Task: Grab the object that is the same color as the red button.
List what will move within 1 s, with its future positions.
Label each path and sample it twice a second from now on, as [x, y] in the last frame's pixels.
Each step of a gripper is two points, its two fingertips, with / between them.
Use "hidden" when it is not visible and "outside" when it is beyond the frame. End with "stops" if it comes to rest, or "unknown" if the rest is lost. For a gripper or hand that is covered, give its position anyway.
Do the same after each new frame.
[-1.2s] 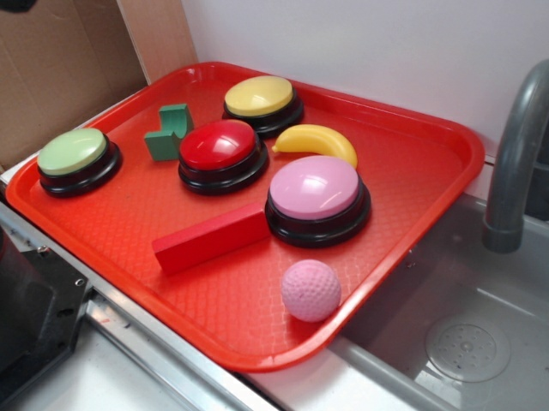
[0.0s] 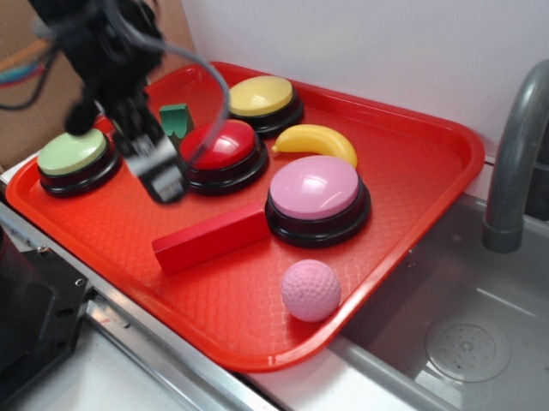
robot's right gripper: [161, 147]/[182, 189] [197, 220]/[221, 265] [210, 251]/[228, 283]

